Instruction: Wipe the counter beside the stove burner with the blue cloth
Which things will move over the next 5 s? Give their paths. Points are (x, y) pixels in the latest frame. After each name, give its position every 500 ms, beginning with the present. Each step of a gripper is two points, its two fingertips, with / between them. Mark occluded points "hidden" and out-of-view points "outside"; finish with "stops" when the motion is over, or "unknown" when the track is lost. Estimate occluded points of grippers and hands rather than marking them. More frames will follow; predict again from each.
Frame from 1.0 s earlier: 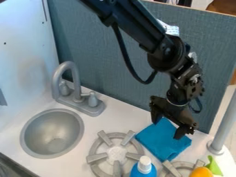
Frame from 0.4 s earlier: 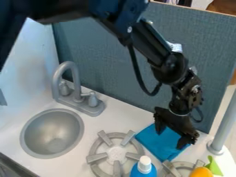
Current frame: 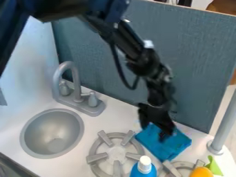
blue cloth: (163, 140) (163, 140) (163, 140) (163, 140) (162, 135) (161, 130) (157, 125) (146, 120) (128, 115) (124, 116) (129, 122)
black robot gripper: (144, 128)/(162, 141) (137, 123)/(154, 134) (145, 125)/(162, 138) (153, 133)/(169, 147) (153, 132)/(169, 145) (152, 128)/(168, 139) (148, 125)/(164, 135) (137, 121)/(153, 130) (120, 116)/(136, 124) (115, 118)/(131, 126) (120, 124)/(136, 132)

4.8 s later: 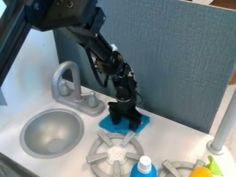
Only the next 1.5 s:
blue cloth: (125, 120) (135, 125) (147, 133) (161, 148)
black robot gripper: (115, 124)/(132, 130) (126, 125)/(142, 135) (138, 131)/(154, 143) (151, 146)/(168, 158)

